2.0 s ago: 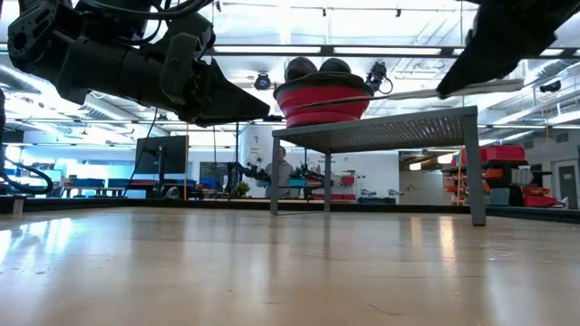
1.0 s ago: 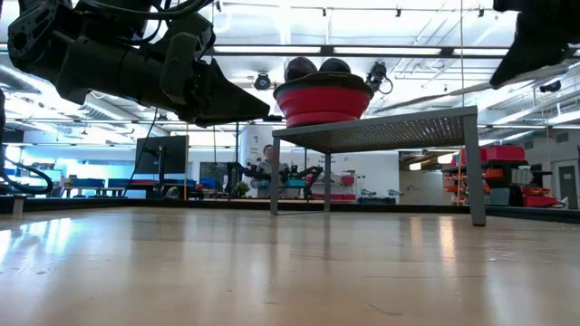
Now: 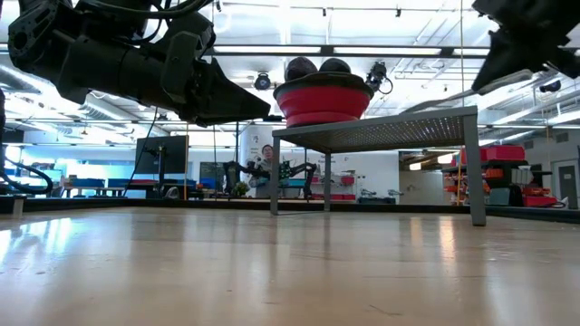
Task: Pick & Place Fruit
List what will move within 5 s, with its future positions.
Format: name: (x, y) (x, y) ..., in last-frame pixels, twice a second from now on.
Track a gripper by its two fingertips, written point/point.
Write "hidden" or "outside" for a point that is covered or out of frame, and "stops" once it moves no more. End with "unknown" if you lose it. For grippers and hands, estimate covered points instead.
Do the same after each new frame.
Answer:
gray long-handled utensil: (465, 94) (458, 97) (451, 100) (444, 103) (443, 106) (437, 112) (437, 112) (437, 112) (437, 112) (437, 112) (444, 112)
robot's left gripper: (268, 113)/(270, 109) (268, 113)/(270, 109) (268, 113)/(270, 109) (268, 113)/(270, 109) (268, 114)/(270, 110) (267, 116)/(269, 112) (268, 116)/(269, 112) (267, 117)/(269, 113) (266, 120)/(268, 116) (265, 123)/(267, 119) (260, 123)/(262, 117)
robot's right gripper: (474, 89)/(478, 92) (455, 100)/(460, 102) (442, 104)/(446, 106) (438, 103)/(443, 106) (437, 103)/(446, 107) (439, 101)/(449, 105) (433, 95)/(439, 98) (431, 77)/(425, 74) (436, 84)/(423, 75) (470, 93)/(453, 86) (479, 106)/(460, 101)

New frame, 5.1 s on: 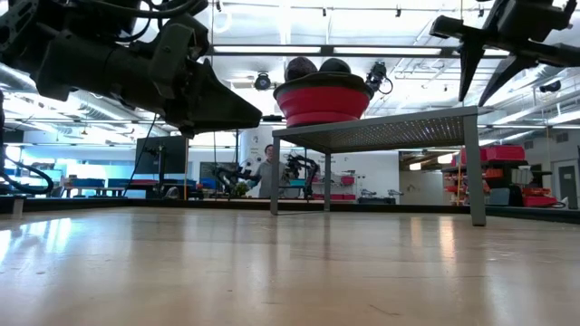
gray long-handled utensil: (446, 112) (446, 112) (433, 112) (426, 112) (426, 112) (426, 112) (426, 112) (426, 112) (426, 112) (423, 112) (416, 112)
robot's right gripper: (478, 106)/(460, 101) (478, 108)/(460, 103) (465, 109)/(447, 103) (443, 102)/(426, 94) (424, 85)/(413, 76) (442, 71)/(440, 73) (446, 93)/(446, 94) (444, 118)/(444, 118) (438, 116)/(438, 116) (439, 126)/(439, 126) (427, 124)/(427, 124)

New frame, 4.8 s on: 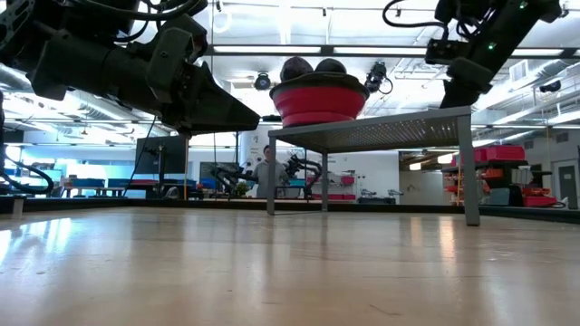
gray long-handled utensil: (419, 112) (411, 112) (411, 112) (412, 112) (412, 112) (413, 112) (411, 112) (411, 112) (411, 112) (400, 114) (400, 114)
robot's right gripper: (433, 127)/(433, 127) (423, 122)/(423, 122) (427, 125)/(427, 125) (420, 123)/(420, 123) (424, 127)/(424, 127) (418, 125)/(418, 125) (418, 125)/(418, 125) (419, 110)/(420, 110) (425, 115)/(425, 115) (412, 114)/(412, 114) (409, 117)/(409, 117)

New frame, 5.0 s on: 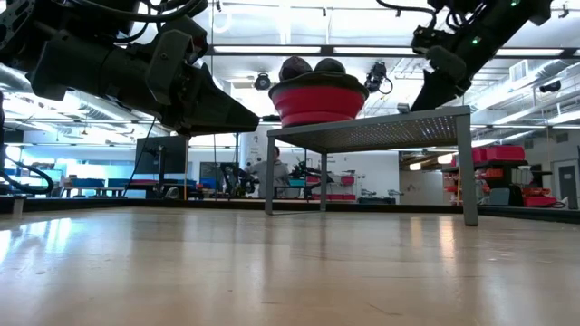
gray long-handled utensil: (400, 114) (394, 115) (390, 116) (389, 117) (386, 117) (385, 117) (384, 117) (383, 117) (383, 117) (384, 117) (388, 116)
robot's right gripper: (409, 117)/(409, 117) (404, 122)/(405, 122) (398, 118)/(398, 118) (418, 126)/(418, 126) (406, 127)/(406, 127) (401, 124)/(401, 124) (400, 126)/(400, 126) (400, 127)/(400, 127) (400, 128)/(401, 128) (401, 130)/(401, 130) (395, 132)/(395, 132)

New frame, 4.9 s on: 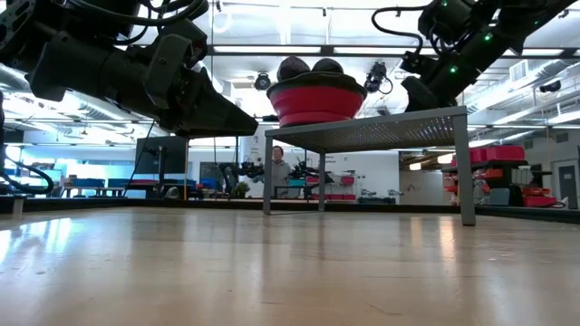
robot's left gripper: (255, 131)/(257, 126) (255, 131)/(257, 126) (255, 131)/(257, 126) (254, 133)/(256, 129) (254, 133)/(256, 129) (254, 133)/(256, 129) (254, 133)/(256, 129) (254, 133)/(256, 129) (257, 126)/(259, 121) (263, 51)/(265, 45) (246, 99)/(246, 98)
robot's right gripper: (396, 133)/(396, 133) (395, 131)/(395, 131) (396, 132)/(396, 132) (395, 120)/(395, 120) (397, 123)/(397, 124) (396, 127)/(396, 127) (392, 126)/(392, 126) (392, 120)/(393, 120) (410, 77)/(410, 77) (434, 56)/(434, 56) (440, 70)/(440, 71)

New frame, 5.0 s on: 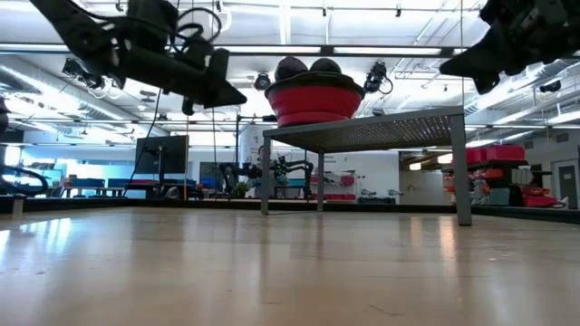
red collapsible colander: (314, 100) (320, 99) (328, 97) (333, 95) (335, 95) (334, 95) (333, 95) (333, 96) (334, 97) stops
dark avocado: (291, 73) (296, 73) (313, 67) (324, 62) (327, 62) (326, 62) (325, 62) (329, 64) (337, 66) (344, 69) (347, 70)
dark avocado: (324, 73) (330, 73) (348, 72) (358, 70) (361, 70) (359, 70) (358, 70) (359, 72) (363, 75) (367, 77) (370, 79)
robot's left gripper: (246, 99)/(246, 98) (276, 108)/(276, 108) (284, 101)/(284, 100) (288, 95)/(289, 95) (289, 93)/(290, 92) stops
robot's right gripper: (440, 70)/(440, 71) (441, 64)/(440, 65) (441, 63)/(440, 63) (433, 69)/(433, 69) (400, 79)/(401, 80) (386, 88)/(389, 94) (377, 89)/(379, 92) (377, 77)/(379, 80) (380, 83)/(382, 85) (387, 91)/(390, 92) (405, 87)/(407, 88)

